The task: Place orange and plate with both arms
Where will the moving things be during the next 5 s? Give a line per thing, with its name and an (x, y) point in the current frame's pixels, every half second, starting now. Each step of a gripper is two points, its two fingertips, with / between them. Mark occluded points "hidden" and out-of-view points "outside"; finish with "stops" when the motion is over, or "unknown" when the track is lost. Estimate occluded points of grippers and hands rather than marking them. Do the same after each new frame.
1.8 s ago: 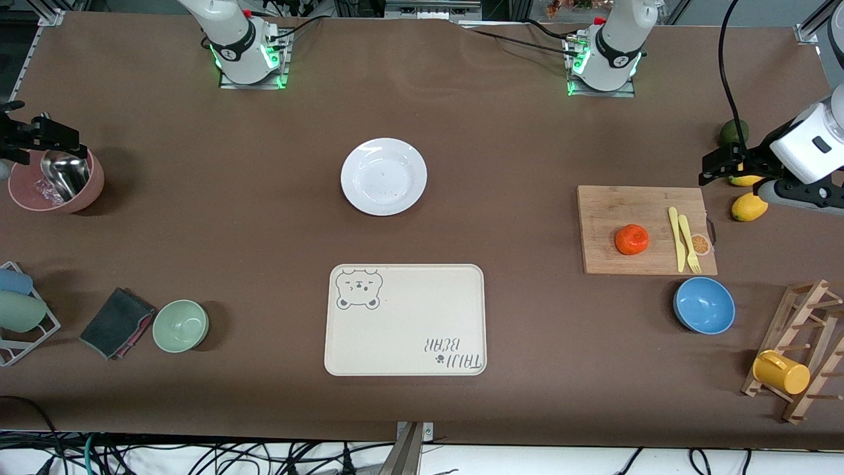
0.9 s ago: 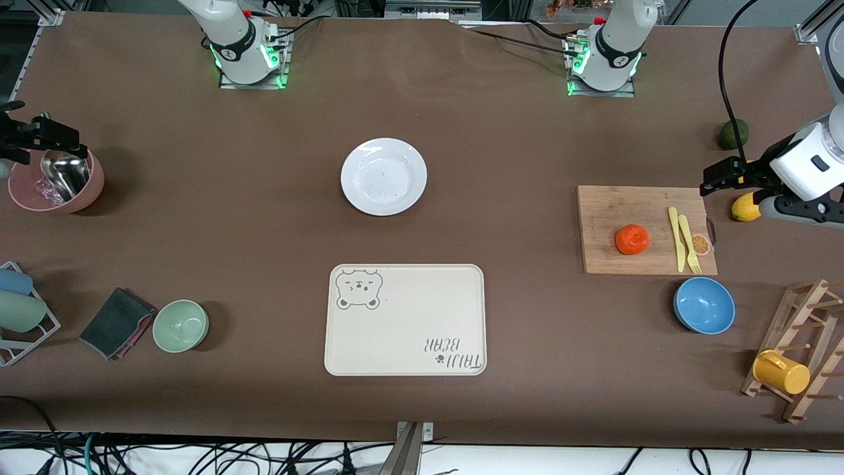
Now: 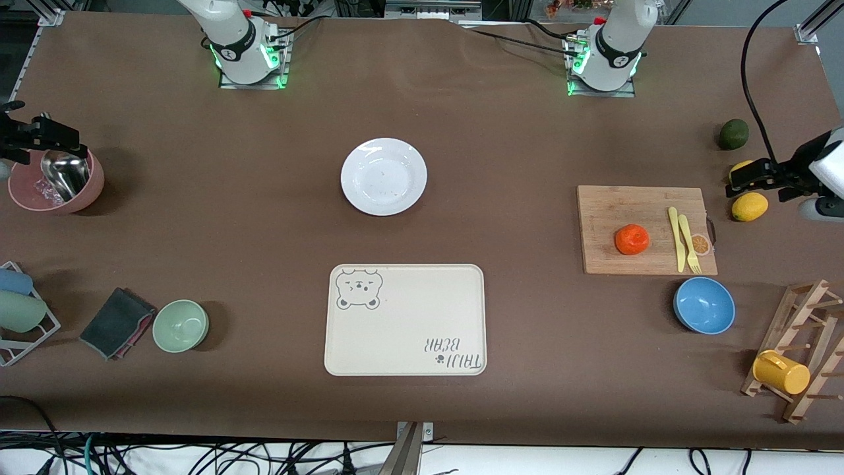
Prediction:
robot's left gripper: (729, 192)/(777, 196) (737, 192)/(784, 195) (713, 184)/(760, 189) (705, 178)/(752, 184) (702, 167)/(750, 172) (725, 168)/(773, 171) (729, 168)/(777, 170) (728, 165)/(776, 167) (732, 165)/(780, 166) (678, 200)/(722, 205) (637, 230)/(675, 235)

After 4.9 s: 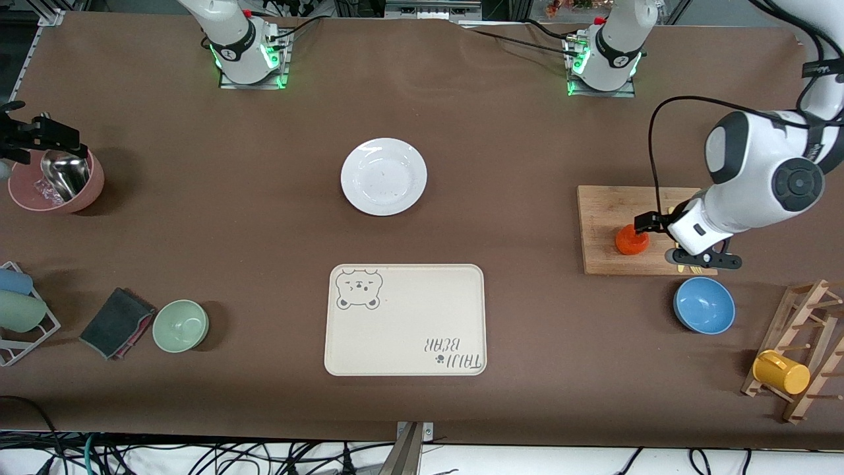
orange: (632, 239) (632, 239) (632, 239) (621, 239) (572, 232) (480, 199) hidden hidden hidden (390, 179) (390, 179)
robot's left gripper: (639, 230)/(678, 234) (623, 230)/(659, 235) (613, 234)/(647, 238) (617, 239)/(642, 241) (552, 226)/(578, 227) (447, 190)/(473, 185) (389, 187)/(413, 179) (377, 182)/(400, 175) (375, 192)/(406, 180) (440, 234)/(474, 218) (574, 284)/(610, 273)
robot's right gripper: (31, 158)/(83, 153) (32, 157)/(84, 151) (32, 156)/(84, 150) (32, 156)/(84, 150) (31, 155)/(83, 150) (29, 154)/(81, 149) (28, 155)/(80, 150) (14, 153)/(66, 151) (7, 153)/(57, 152) (37, 173)/(83, 171) (95, 199)/(134, 192)

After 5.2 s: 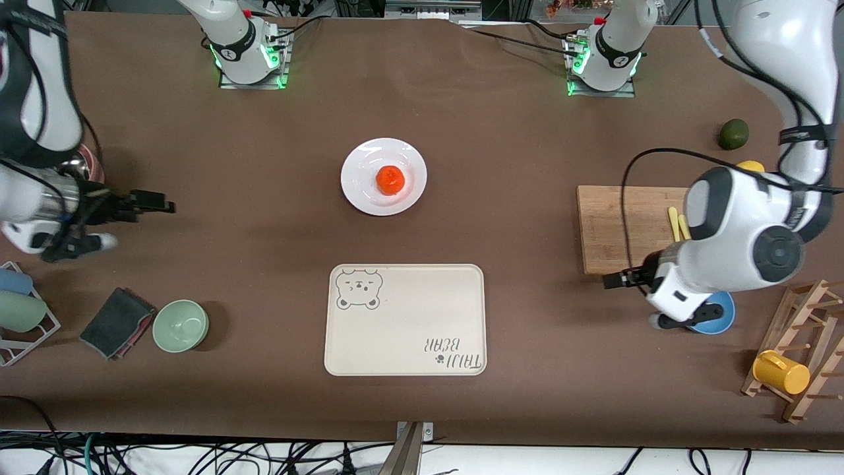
robot's left gripper: (604, 281)/(642, 274) (685, 258)/(727, 266) (703, 183)/(754, 194) (700, 165)/(751, 175) (696, 169)/(746, 177) (697, 176)/(746, 183) (696, 182)/(745, 188) (659, 178)/(707, 186) (658, 180)/(706, 187) (653, 185)/(701, 193) (651, 187)/(699, 194)
robot's right gripper: (135, 216)/(169, 208) (232, 219)/(256, 211) (289, 194)/(305, 183) (324, 184)/(342, 172) (331, 184)/(346, 175) (341, 184)/(352, 177) (341, 184)/(351, 177) (346, 183)/(353, 178) (349, 181)/(354, 178) stops

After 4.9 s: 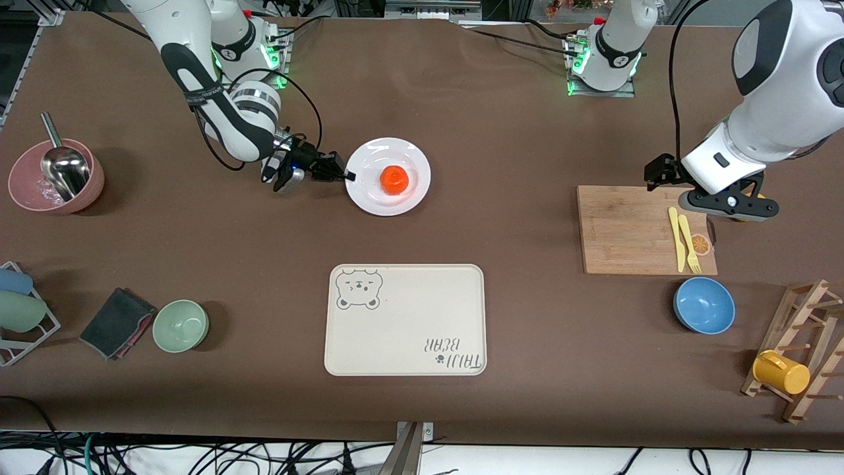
orange: (394, 179) (396, 191) (398, 235) (399, 275) (397, 302) stops
white plate: (388, 175) (388, 187) (390, 229) (391, 267) (389, 295) stops
robot's left gripper: (651, 186)/(699, 194) (647, 188)/(695, 195) (646, 189)/(694, 197) (646, 190)/(693, 198) (645, 191)/(692, 199) (643, 191)/(690, 199) (643, 192)/(690, 200) (643, 193)/(690, 201) (648, 194)/(696, 201) (663, 184)/(713, 191) (672, 173)/(724, 179)
robot's right gripper: (354, 178)/(355, 178) (354, 185)/(355, 184) (356, 214)/(356, 214) (356, 265)/(356, 265) (354, 290)/(355, 290) (349, 293)/(355, 294) (319, 301)/(336, 295) (258, 256)/(278, 238) (178, 216)/(206, 194) (119, 170)/(161, 160) (75, 141)/(125, 134)

